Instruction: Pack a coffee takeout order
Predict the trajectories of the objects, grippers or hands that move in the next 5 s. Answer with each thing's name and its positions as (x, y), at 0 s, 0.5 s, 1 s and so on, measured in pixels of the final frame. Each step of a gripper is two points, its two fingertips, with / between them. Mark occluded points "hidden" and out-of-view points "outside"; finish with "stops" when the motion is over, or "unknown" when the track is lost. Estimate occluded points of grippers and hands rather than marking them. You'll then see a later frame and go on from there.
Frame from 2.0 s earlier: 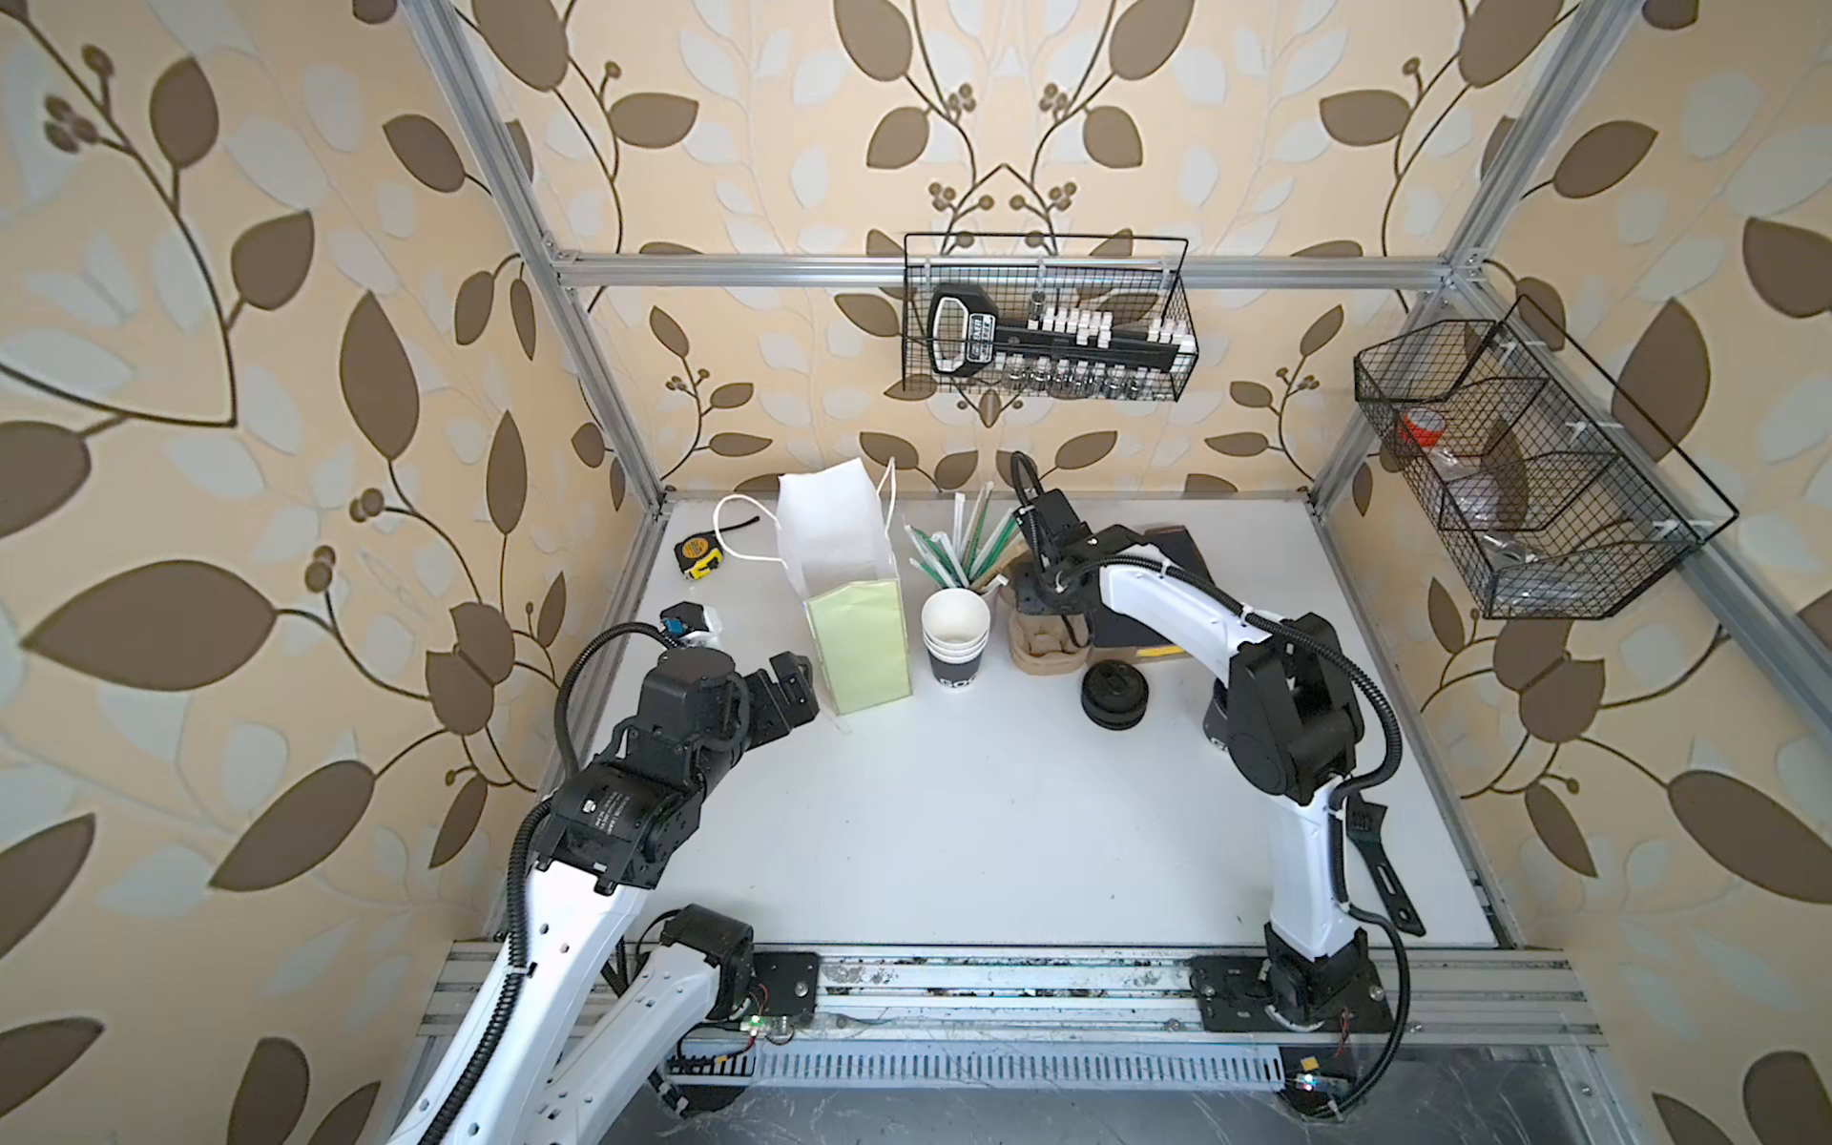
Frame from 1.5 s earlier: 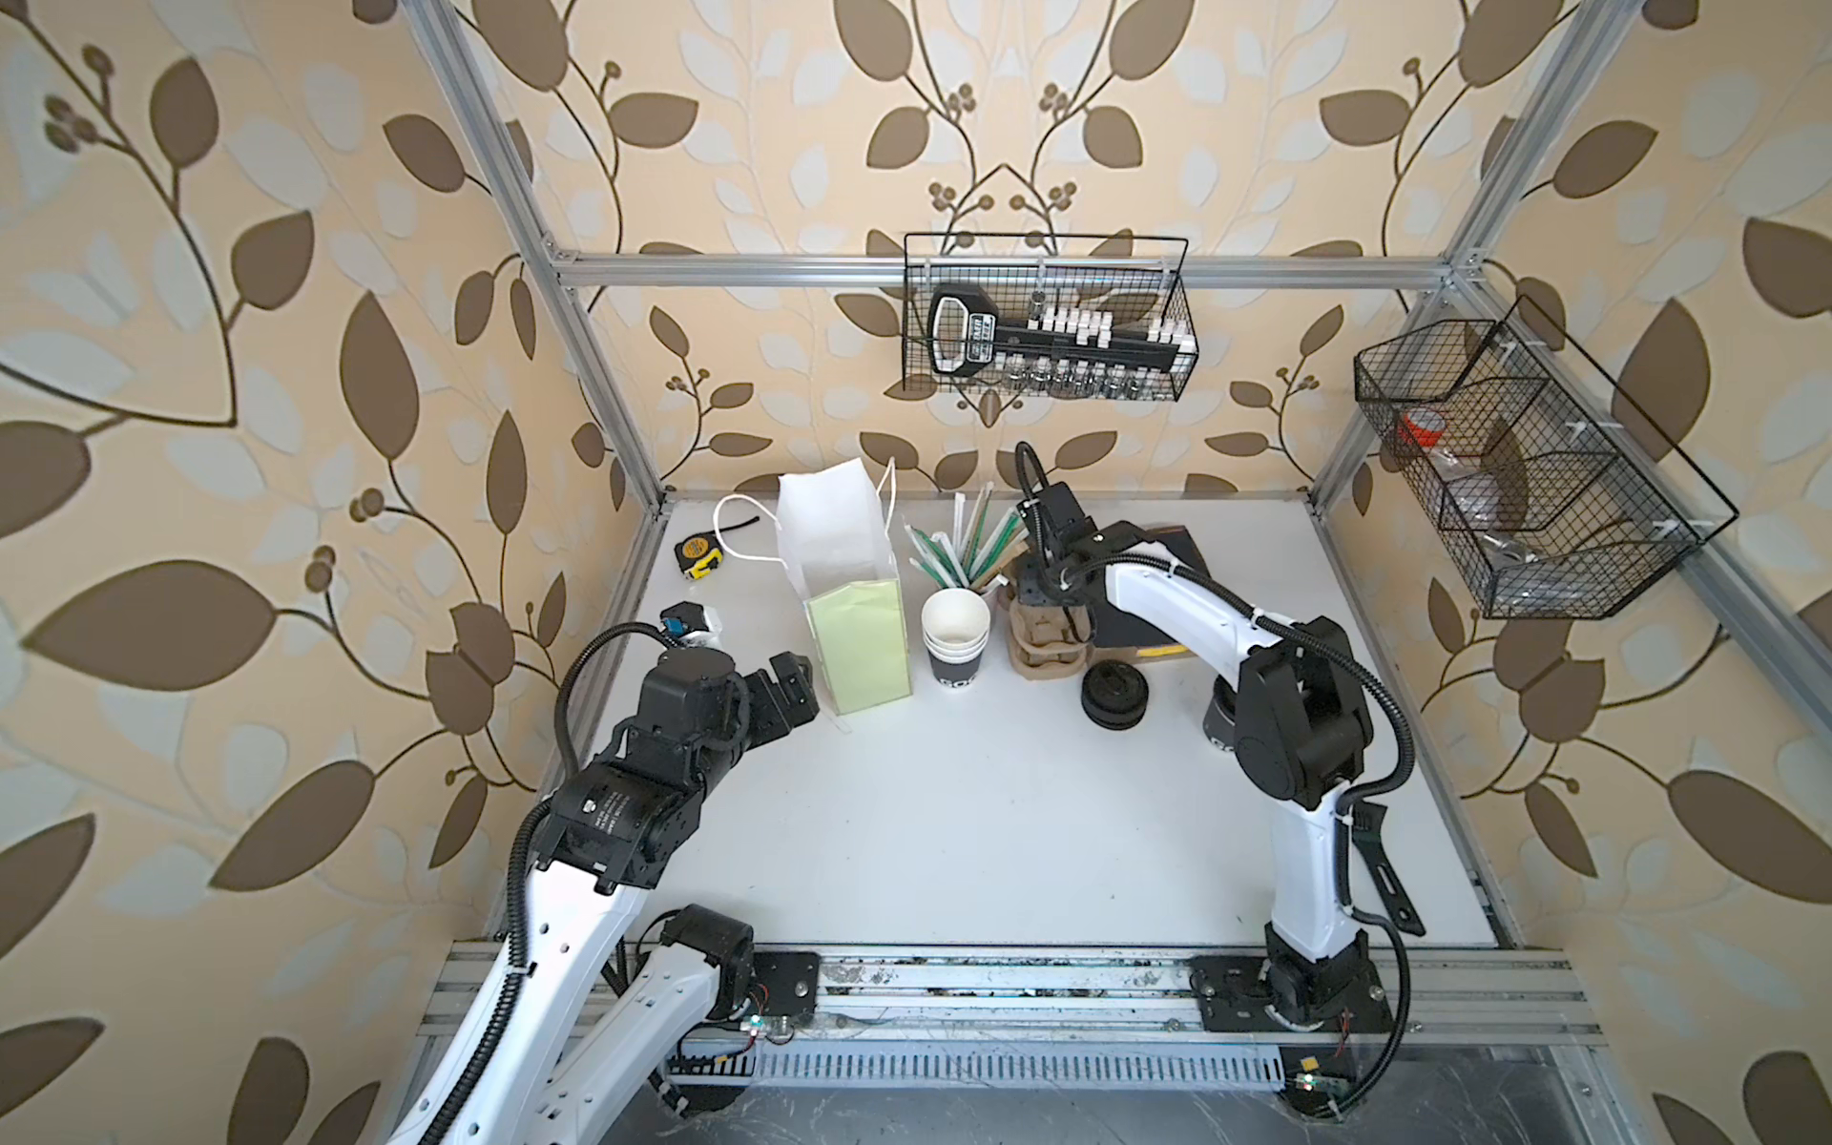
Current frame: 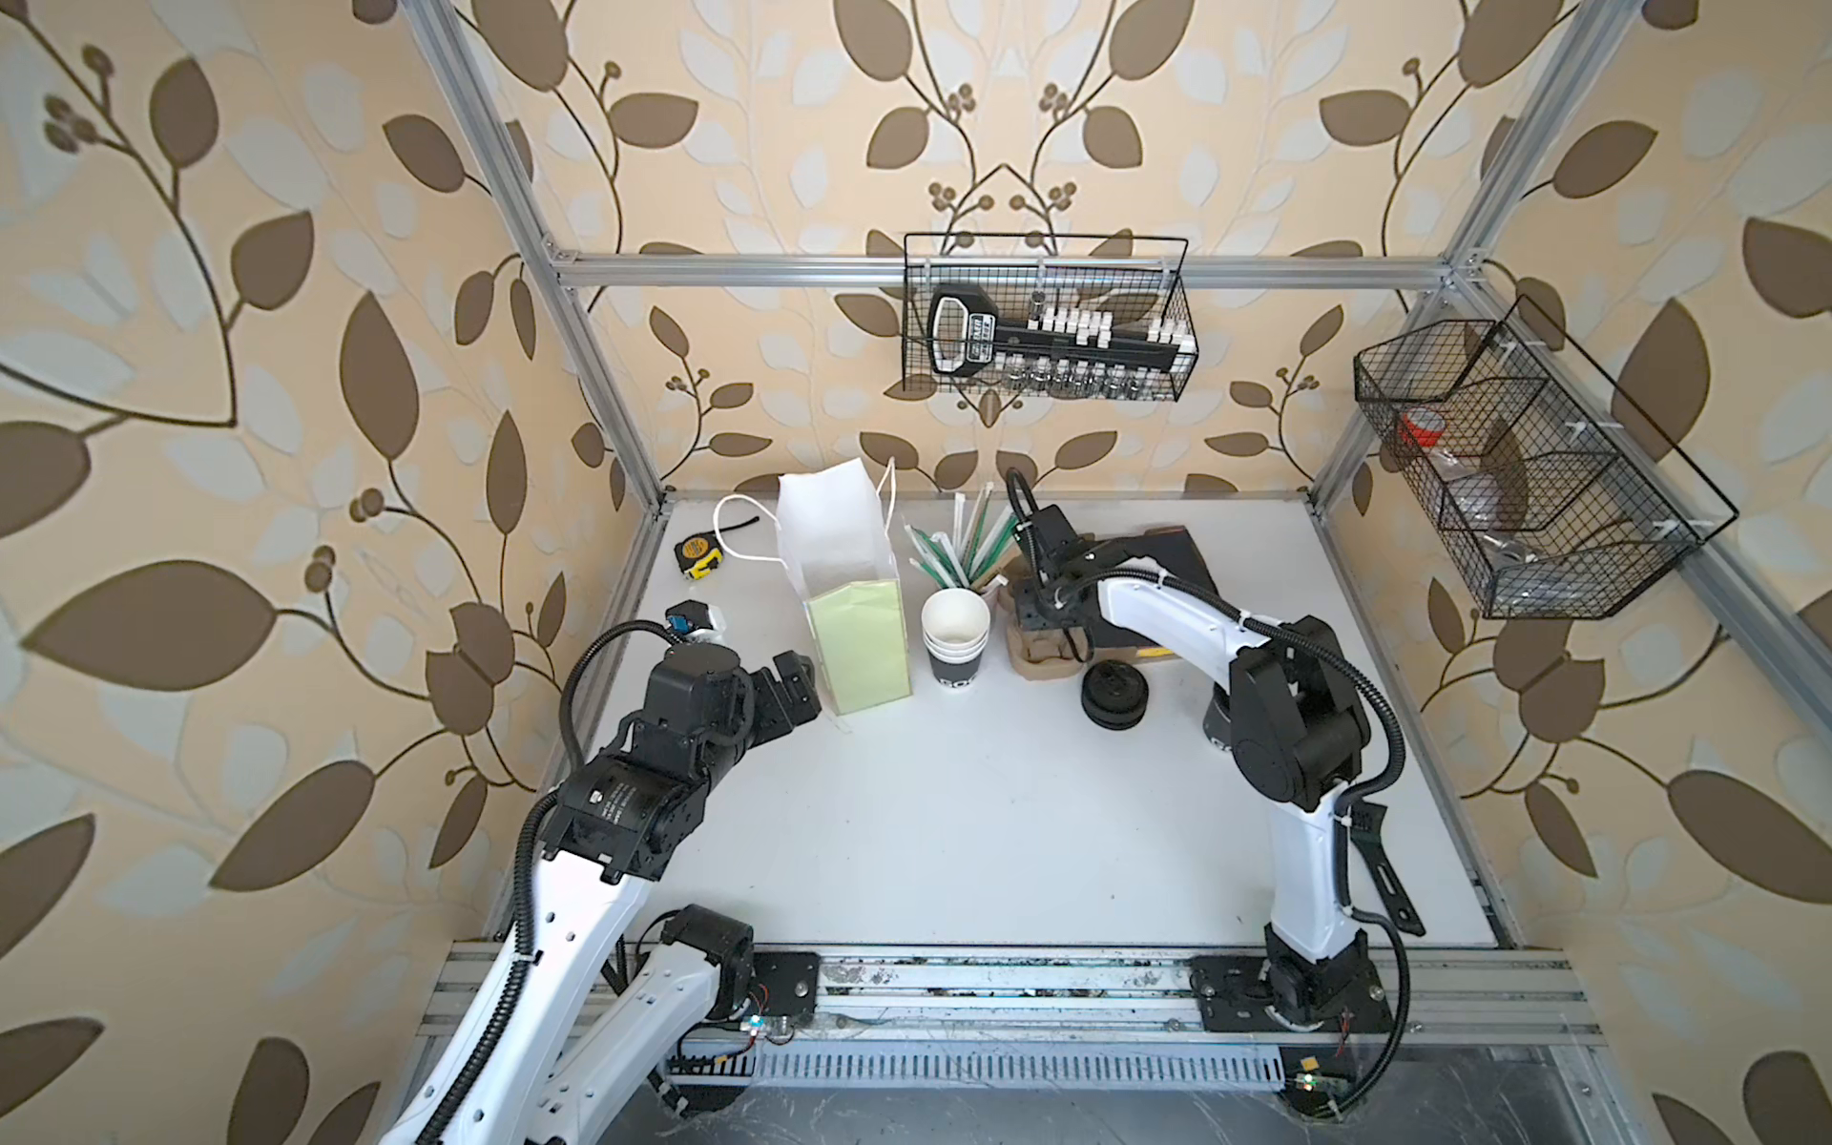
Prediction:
brown pulp cup carrier: (1042, 613) (1042, 613) (1042, 613) (1044, 610) (1045, 608) (1043, 607) (1054, 580) (1099, 612) (1158, 747) (1169, 782) (1177, 787)
robot's right gripper: (1026, 611)/(1057, 609) (1027, 604)/(1057, 602) (1029, 605)/(1051, 603) (1031, 603)/(1051, 602) (1033, 588)/(1053, 587) (1031, 594)/(1052, 593) (1039, 578)/(1060, 578) (1090, 605)/(1114, 604) (1145, 753)/(1170, 753) (1162, 775)/(1189, 779) (1151, 747)/(1192, 752)

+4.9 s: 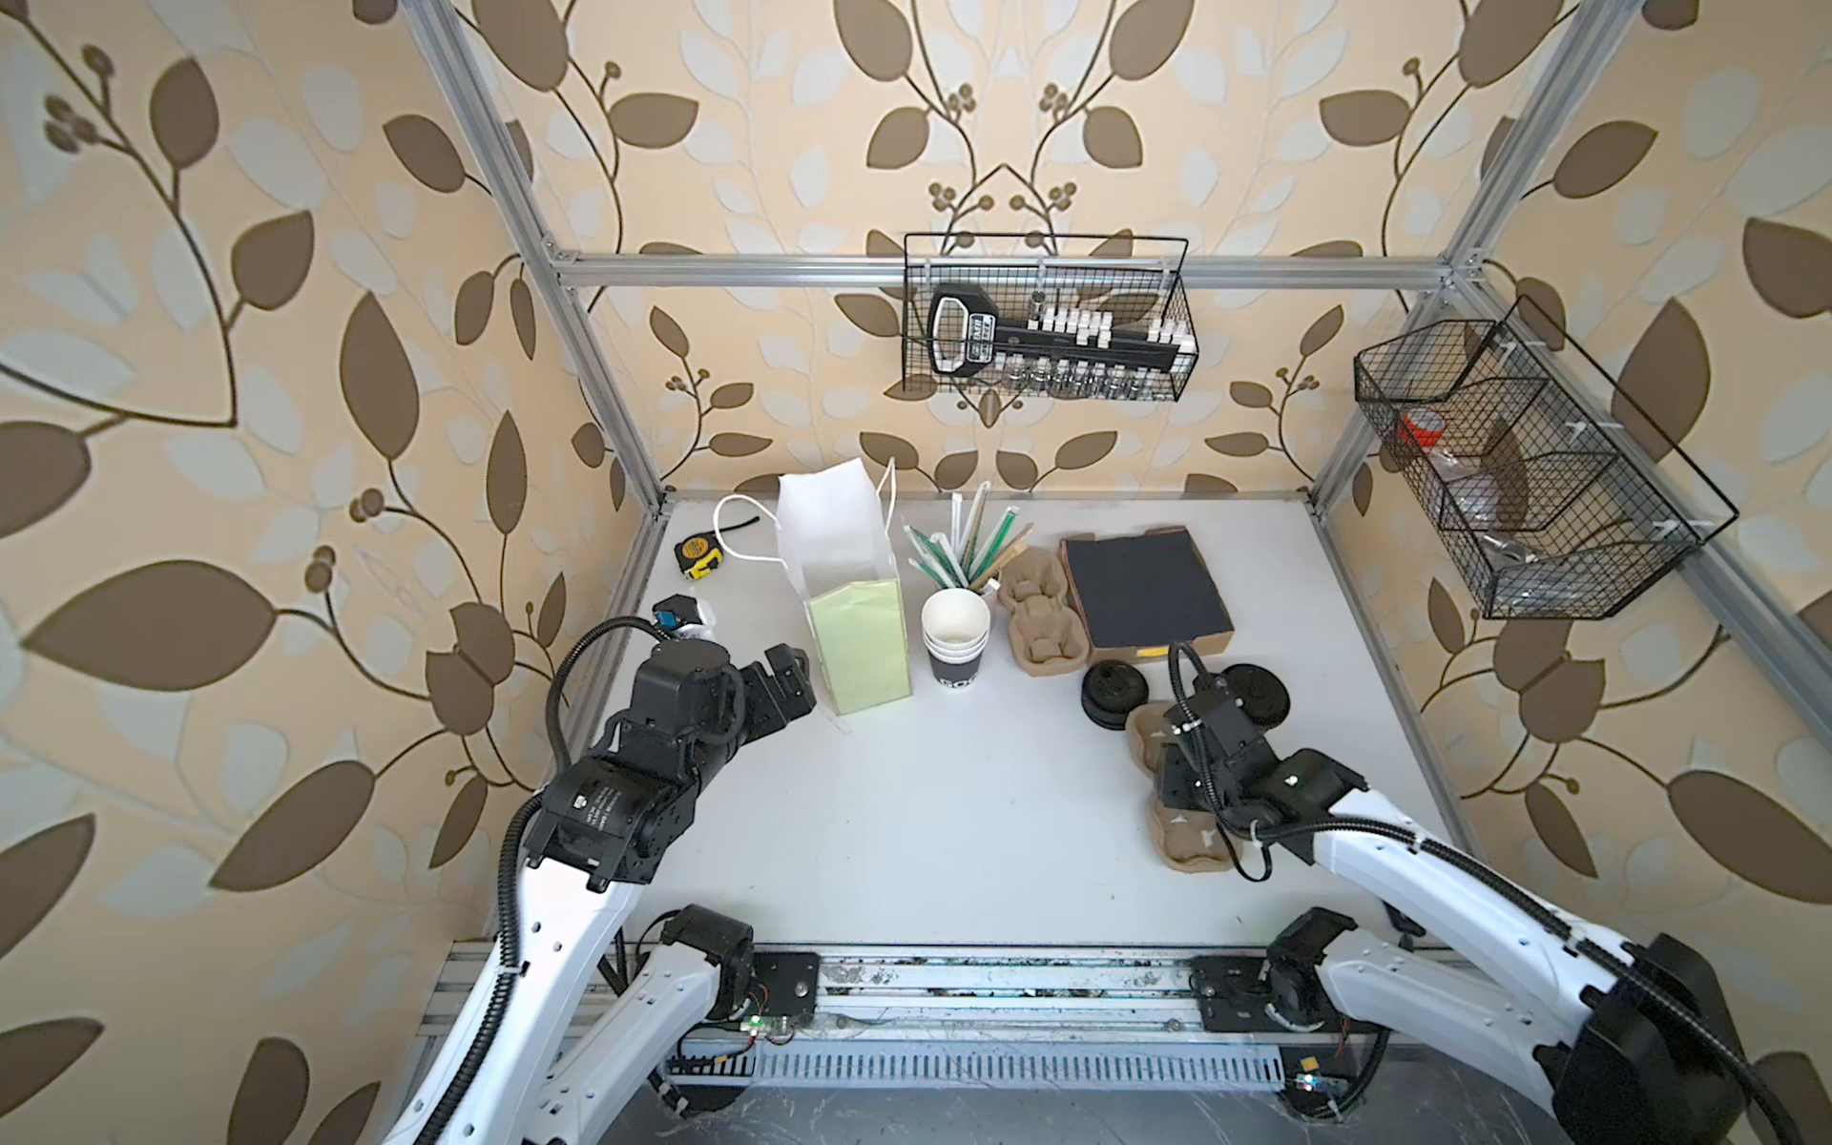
green and white paper bag: (847, 587) (847, 587) (847, 587) (853, 587) (859, 587) (861, 587) (847, 590) (848, 590) (850, 590) (842, 601) (866, 634)
robot's left gripper: (727, 690)/(802, 657) (701, 703)/(776, 664) (685, 706)/(761, 665) stops
robot's right gripper: (1159, 767)/(1198, 772) (992, 612)/(1039, 606) (873, 550)/(912, 542) (889, 547)/(916, 542) (882, 550)/(899, 547) (895, 548)/(904, 546) (885, 547)/(887, 547) (886, 546)/(913, 540) (887, 557)/(905, 551) (896, 553)/(897, 553) (913, 584)/(916, 583)

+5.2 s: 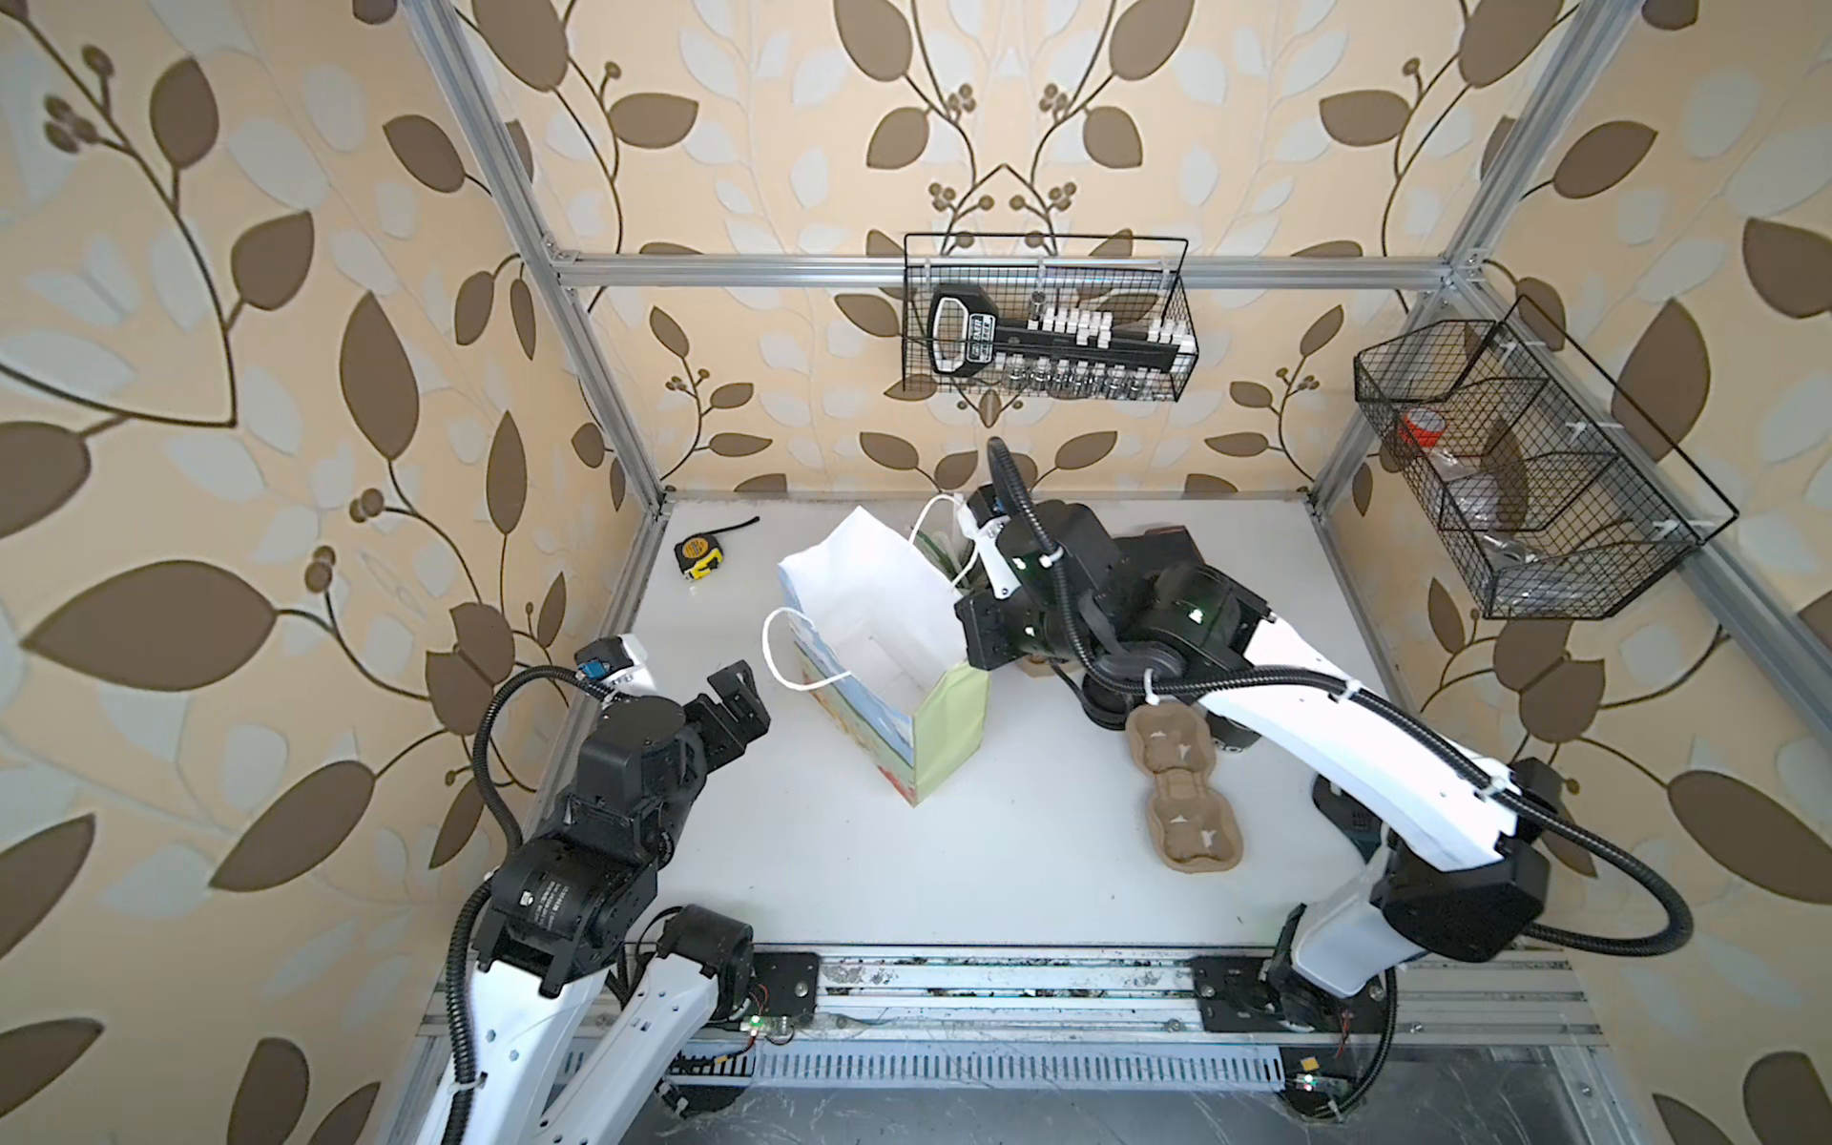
green and white paper bag: (884, 653) (979, 709) (1010, 707) stops
brown pulp cup carrier: (1182, 787) (1182, 787) (1182, 787) (1182, 787) (1182, 787) (1182, 787) (1182, 787) (1182, 787) (1182, 785) (1182, 779) (1179, 744)
robot's left gripper: (669, 710)/(746, 667) (668, 710)/(745, 667) (670, 710)/(747, 667) (670, 710)/(747, 668) (671, 710)/(748, 668) (676, 710)/(753, 669) (720, 706)/(794, 673) (735, 703)/(809, 674) stops
robot's right gripper: (958, 612)/(960, 611) (1060, 680)/(1062, 680) (1086, 675)/(1089, 675) (1072, 674)/(1107, 676) (1172, 659)/(1231, 671) (1166, 765)/(1220, 776) (1161, 771)/(1202, 779) (1159, 774)/(1197, 781) (1162, 780)/(1193, 785) (1166, 775)/(1190, 780) (1193, 724)/(1217, 730)

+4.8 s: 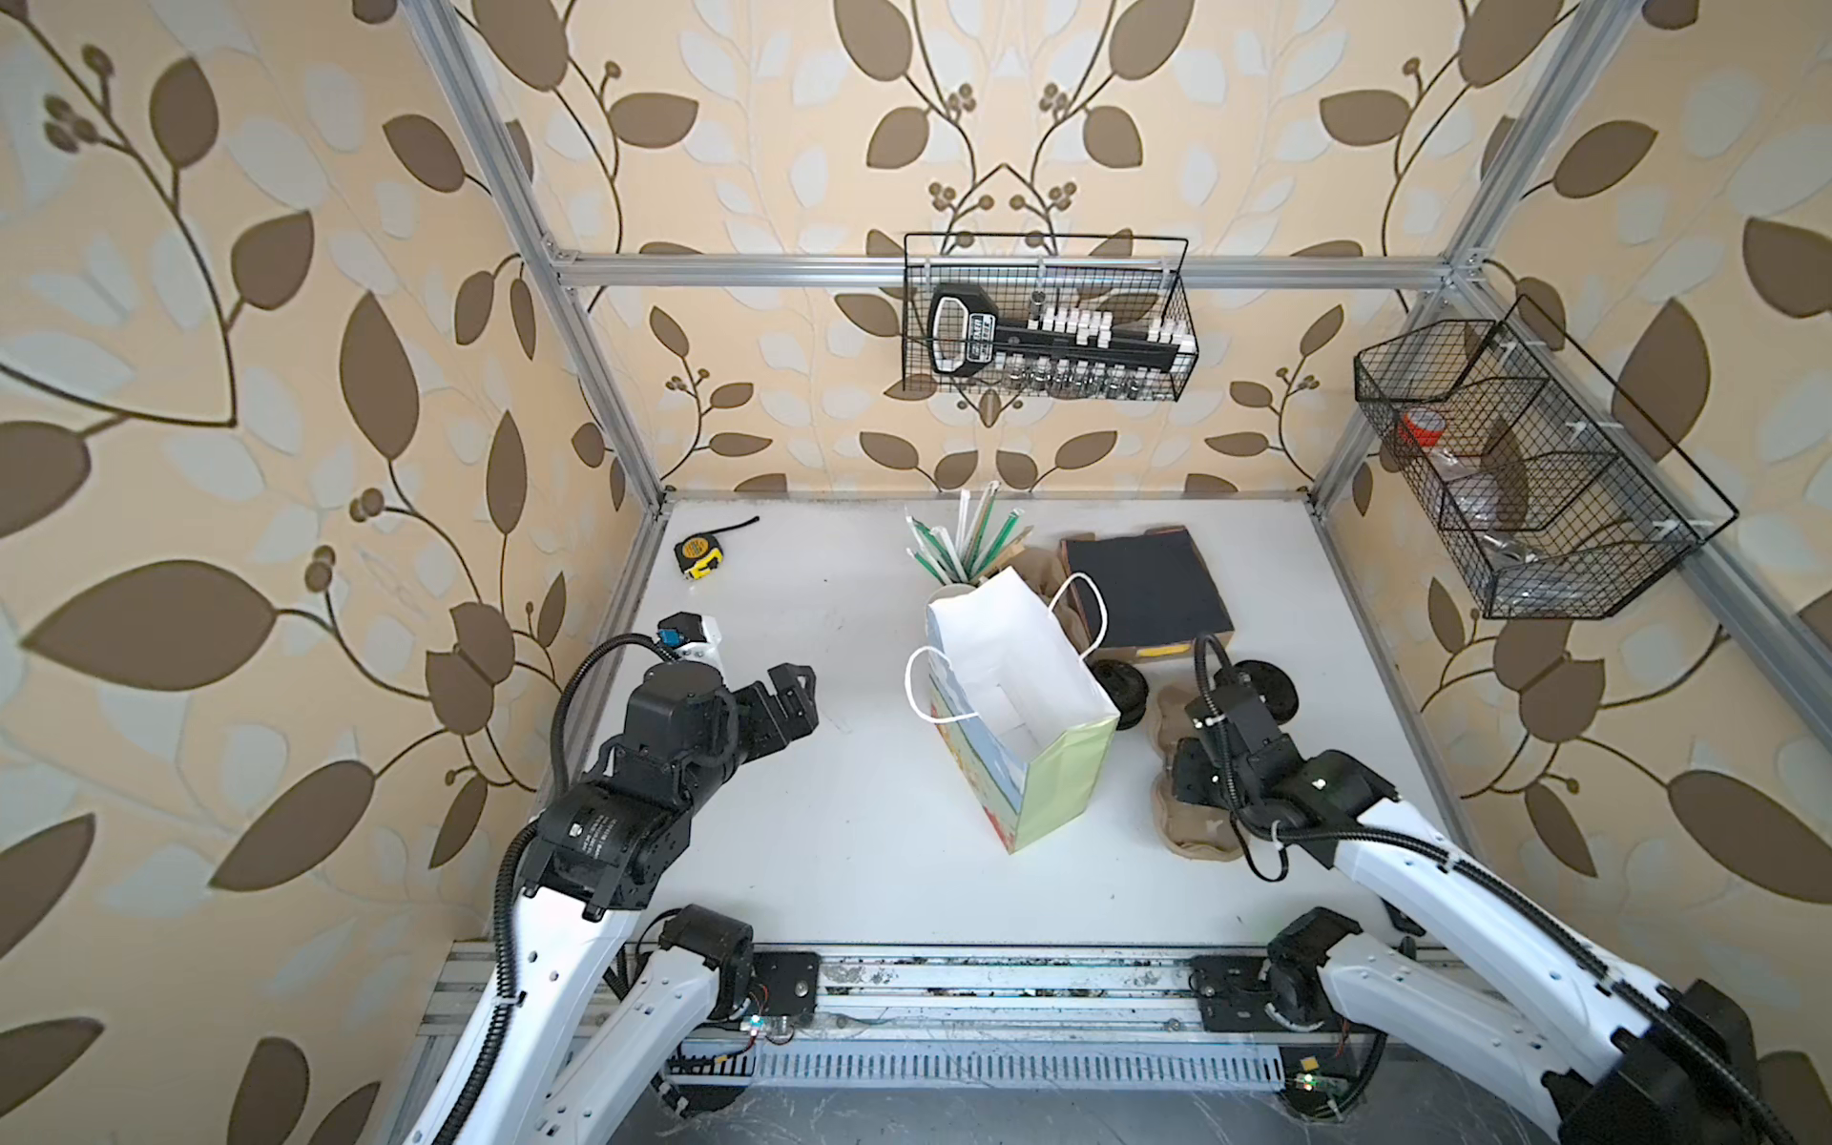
brown pulp cup carrier: (1196, 773) (1154, 701) (1111, 630) (1022, 618) (1011, 638) (1013, 658) (1008, 650) (1002, 627) (1005, 647) (1012, 660) (1019, 674)
robot's right gripper: (1179, 763)/(1203, 768) (1182, 682)/(1207, 685) (1091, 622)/(1120, 617) (1006, 620)/(1032, 611) (995, 641)/(1018, 632) (1001, 661)/(1024, 651) (990, 646)/(1012, 637) (983, 626)/(1005, 617) (986, 644)/(1007, 636) (996, 654)/(1017, 645) (1006, 680)/(1027, 671)

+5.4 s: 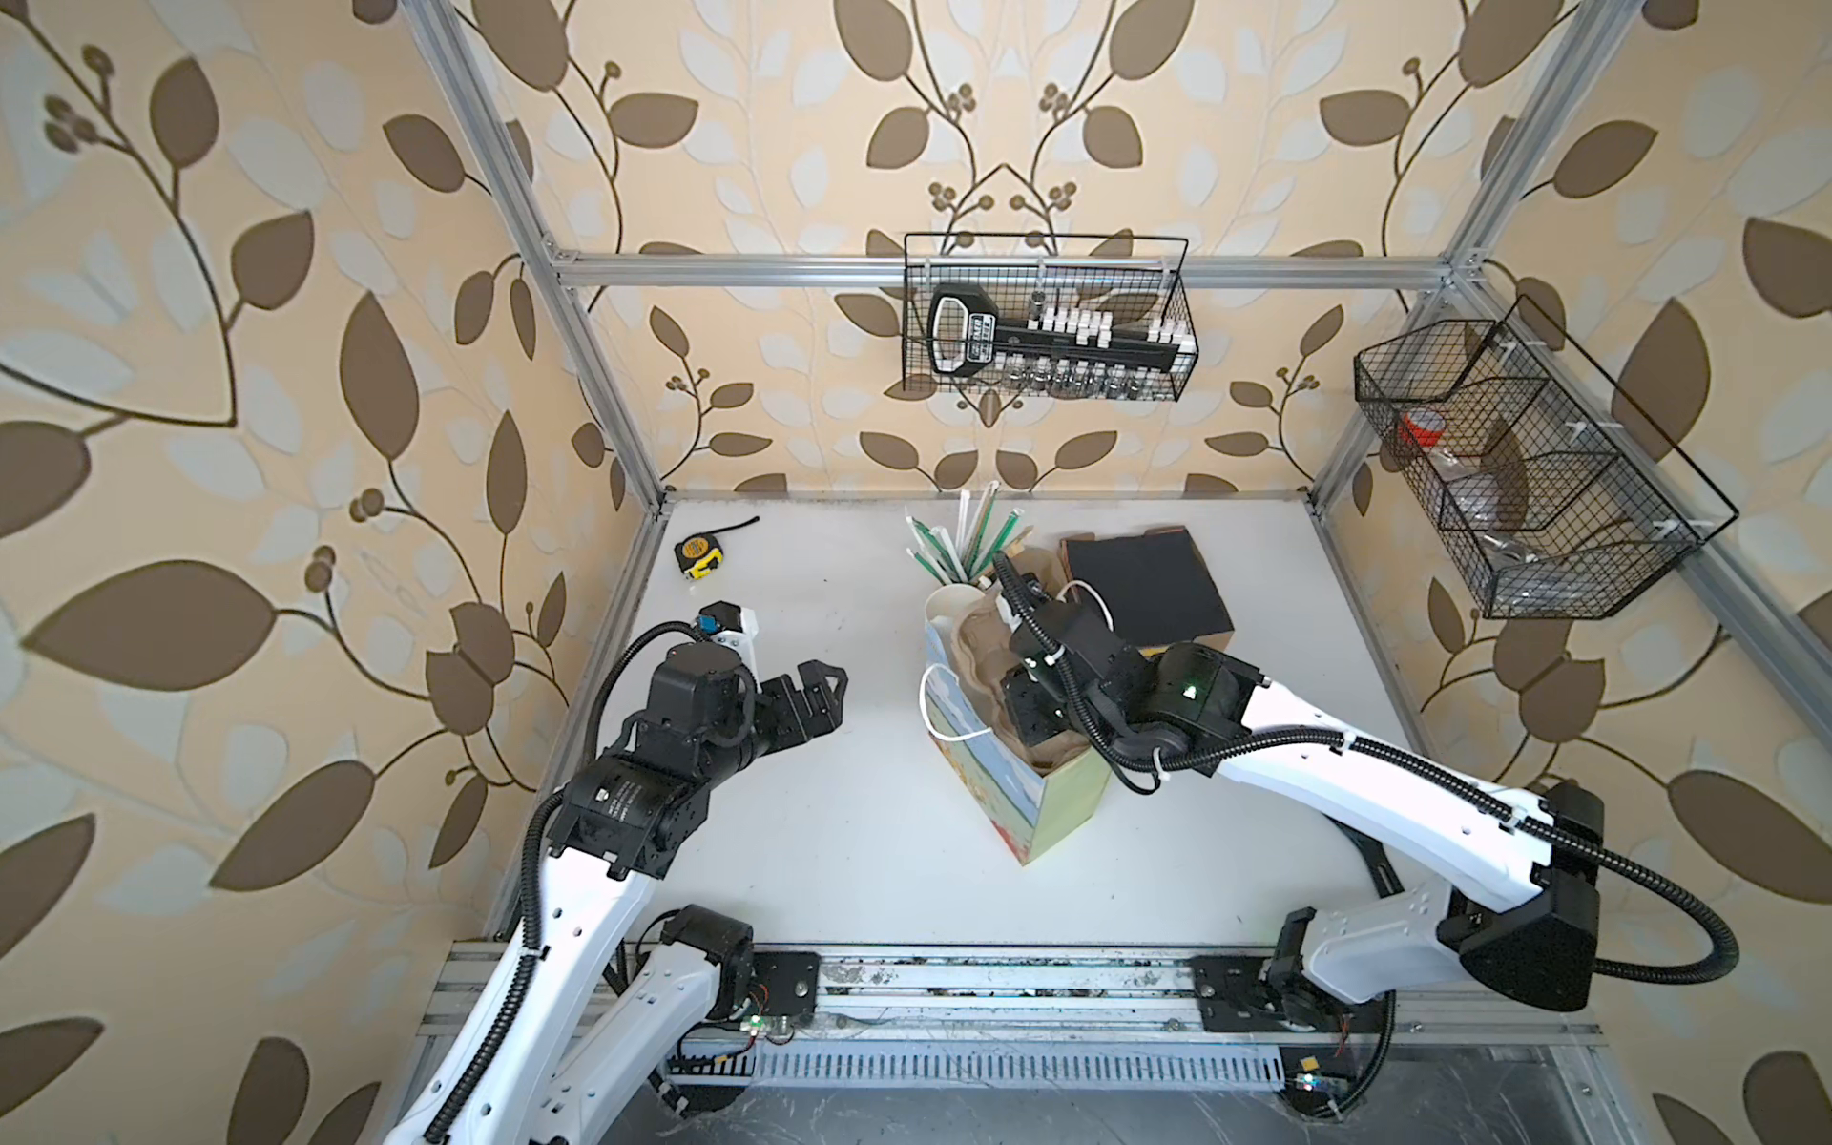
green and white paper bag: (1022, 724) (1038, 737) (1050, 747) stops
brown pulp cup carrier: (1025, 684) (1041, 681) (1053, 682) (1056, 700) (1055, 713) (1049, 732) (1048, 750) stops
robot's left gripper: (773, 699)/(843, 676) (795, 721)/(864, 697) (797, 723)/(867, 699) (796, 729)/(867, 706) (796, 726)/(867, 703) (796, 727)/(867, 703) (796, 727)/(867, 703) (796, 727)/(867, 703) (818, 715)/(880, 692) (845, 739)/(889, 699) (868, 755)/(928, 719)
robot's right gripper: (1006, 687)/(1027, 678) (1021, 681)/(1042, 672) (1035, 677)/(1057, 668) (1042, 706)/(1063, 695) (1044, 724)/(1064, 713) (1037, 745)/(1057, 732) (1032, 749)/(1062, 730) (1004, 727)/(1056, 695) (1073, 635)/(1146, 608) (1219, 627)/(1307, 644) (1232, 657)/(1316, 686)

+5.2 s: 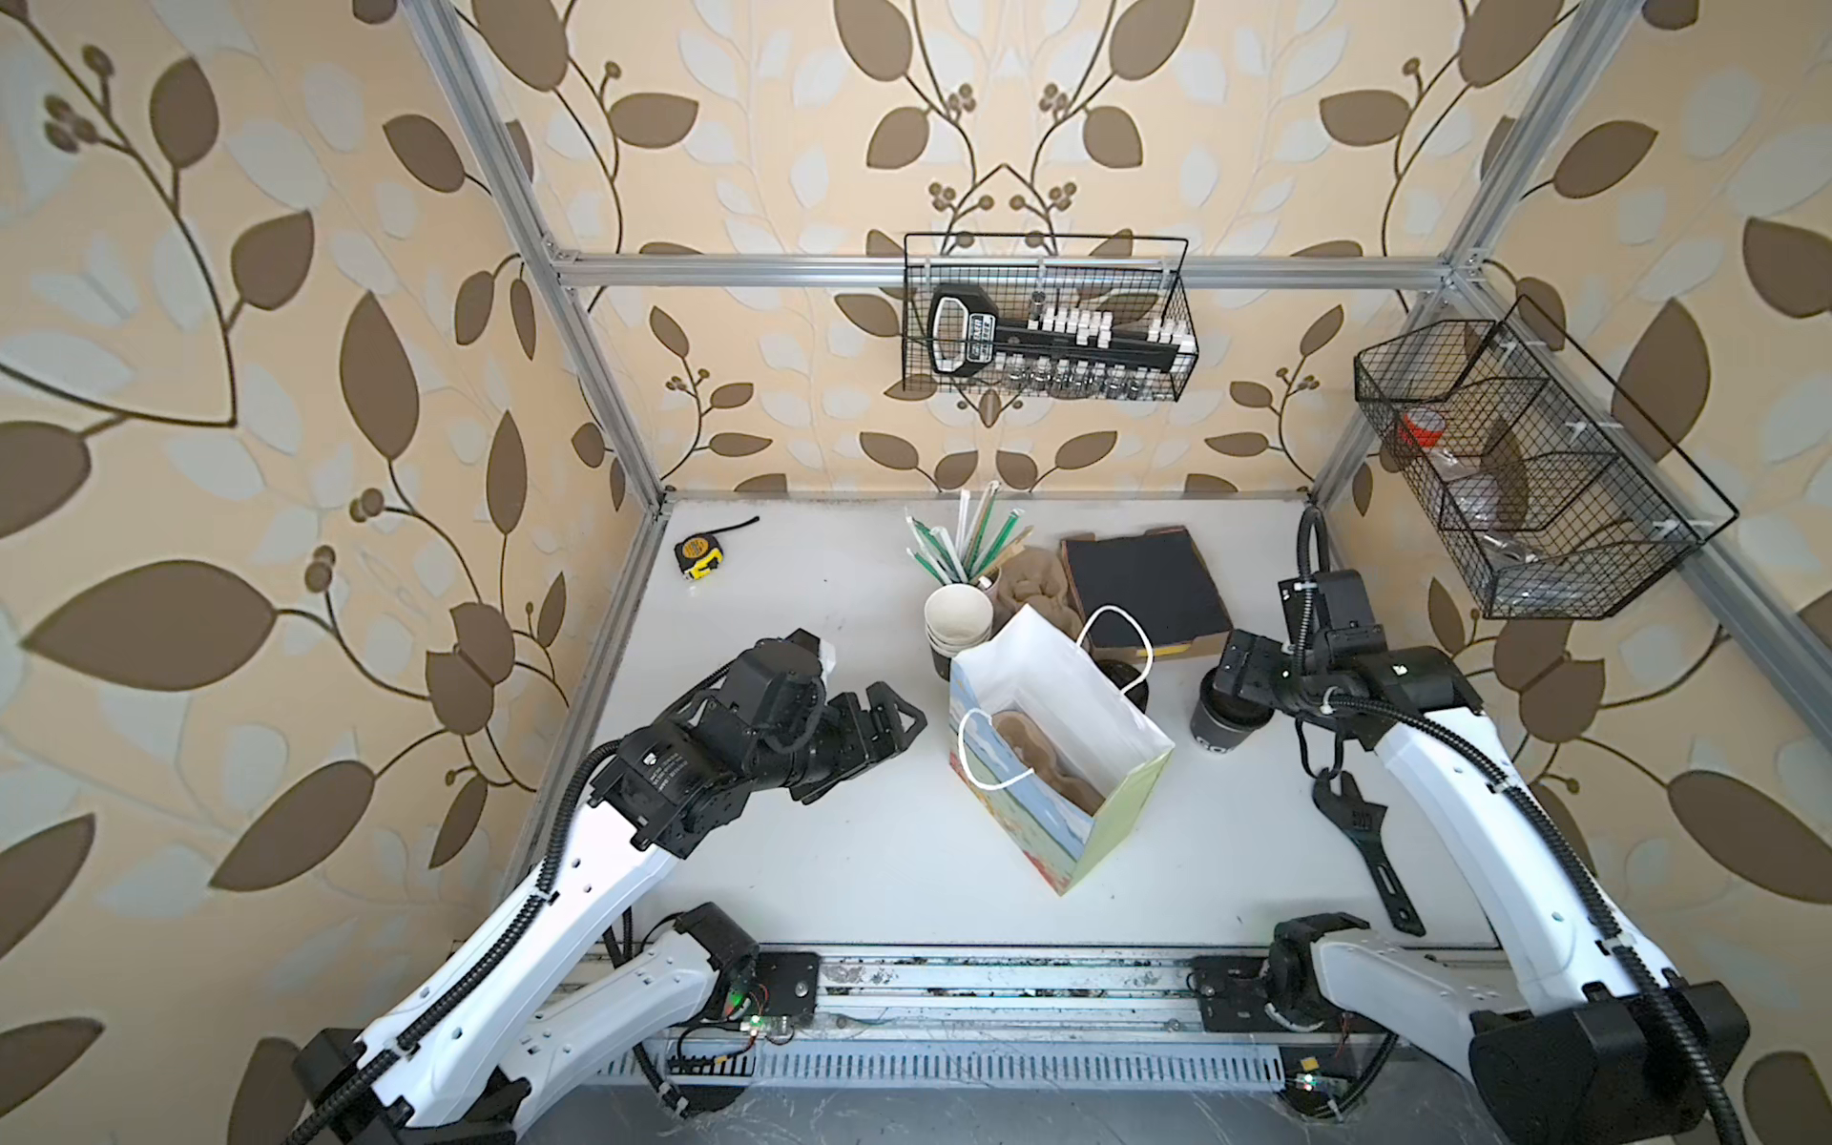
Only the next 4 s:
robot's left gripper: (861, 757)/(923, 721) (902, 780)/(962, 744) (915, 779)/(977, 744) (933, 742)/(997, 713) (906, 701)/(976, 678) (838, 677)/(919, 672) (804, 676)/(889, 679) stops

